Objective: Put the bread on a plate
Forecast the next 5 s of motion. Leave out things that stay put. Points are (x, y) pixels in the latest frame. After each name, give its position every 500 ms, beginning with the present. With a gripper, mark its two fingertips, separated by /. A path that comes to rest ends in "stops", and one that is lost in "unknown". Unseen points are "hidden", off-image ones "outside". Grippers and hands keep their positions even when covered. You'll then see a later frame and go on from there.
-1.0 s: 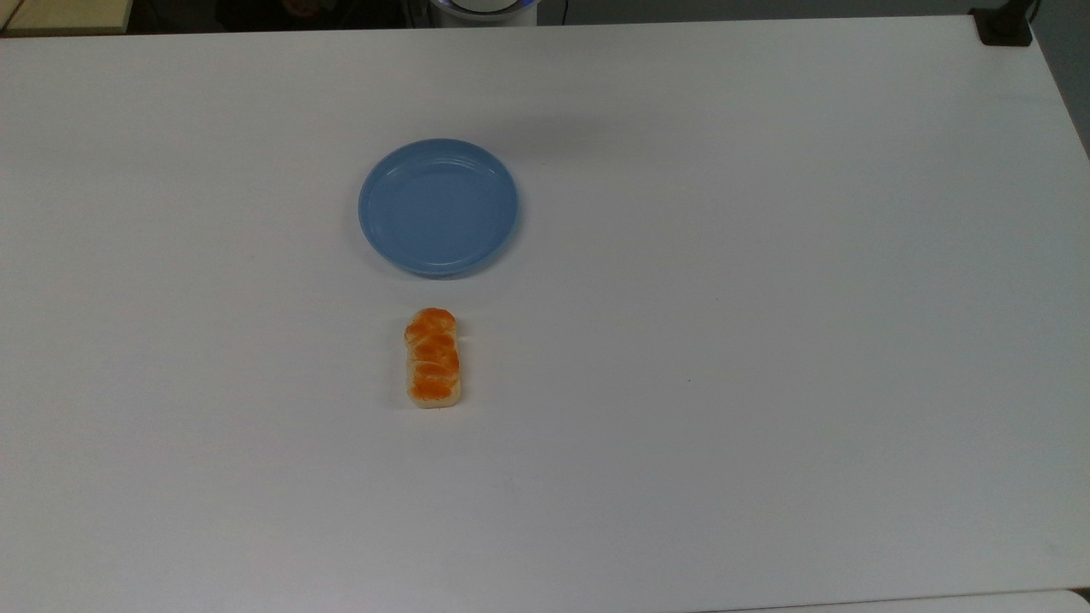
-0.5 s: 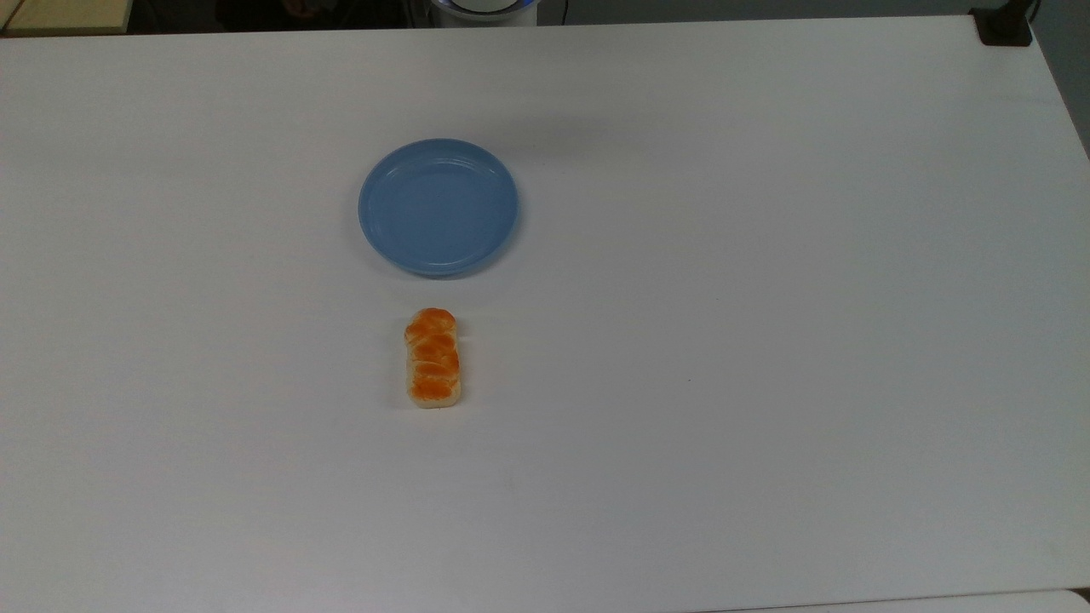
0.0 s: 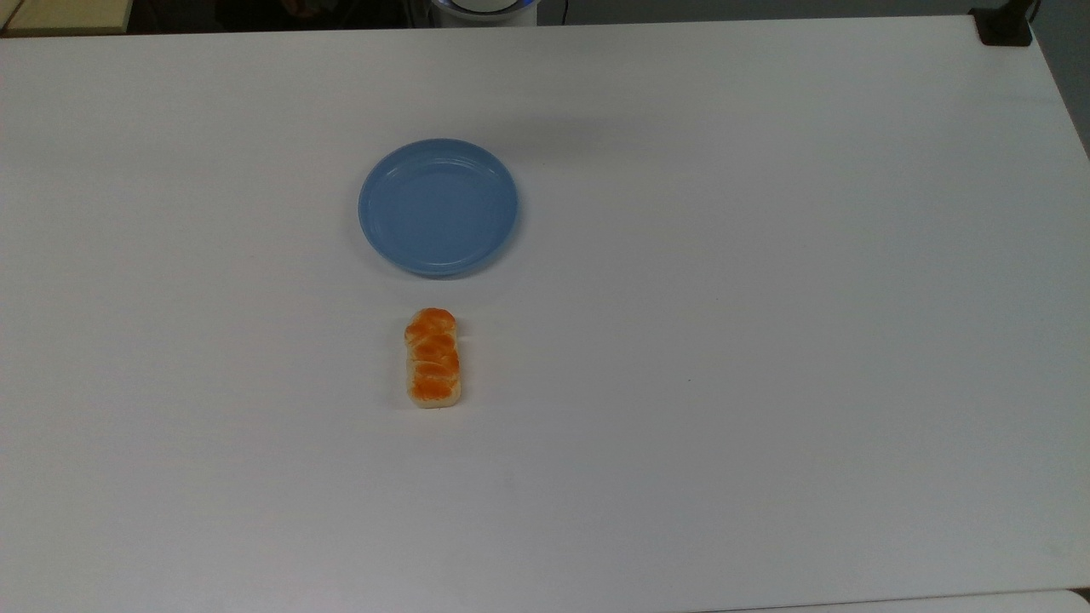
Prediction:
orange-topped bread loaf: (433, 358) (433, 358) (433, 358) (433, 358) (433, 358) (433, 358) (433, 358) (433, 358) (433, 358) (427, 361) (420, 285)
gripper: (319, 3)/(417, 11) (320, 3)/(418, 11) (322, 4)/(420, 11) (331, 10)/(429, 17) (336, 79)/(430, 86) (355, 195)/(438, 204) (380, 269)/(460, 278) (396, 316)/(473, 326) (397, 339)/(470, 351) (410, 348)/(455, 356) (398, 280)/(445, 288)

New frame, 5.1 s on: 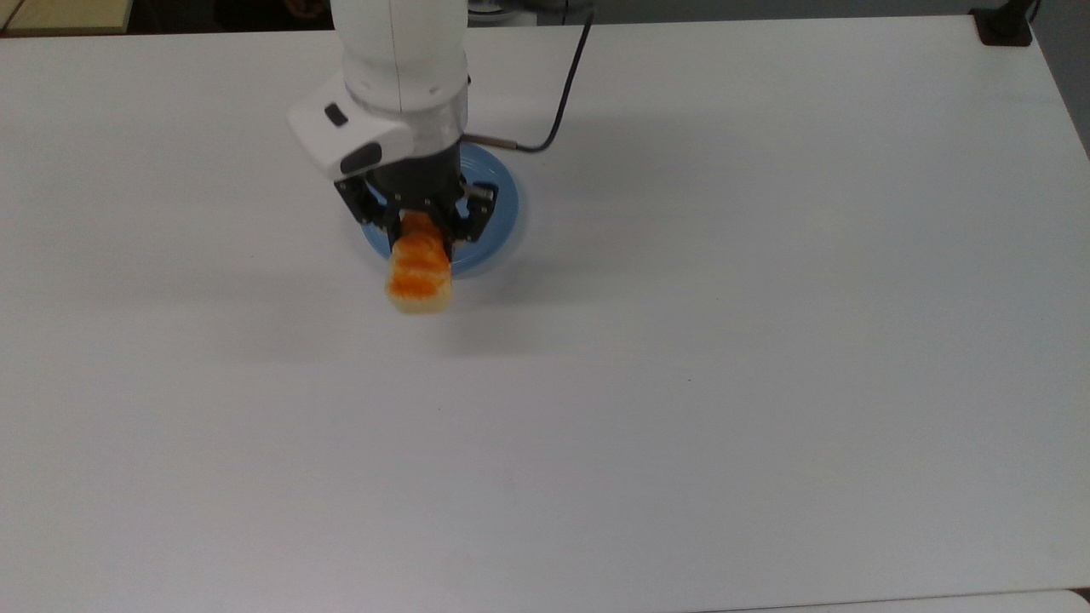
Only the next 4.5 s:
orange-topped bread loaf: (419, 255) (428, 189) (433, 190) (433, 194) stops
gripper: (398, 243)/(446, 251) (411, 176)/(453, 183) (419, 182)/(453, 187) (418, 185)/(451, 189) (404, 186)/(465, 195) (376, 152)/(450, 166) outside/(403, 6) (313, 3)/(409, 20) (292, 1)/(389, 17) (287, 0)/(384, 11)

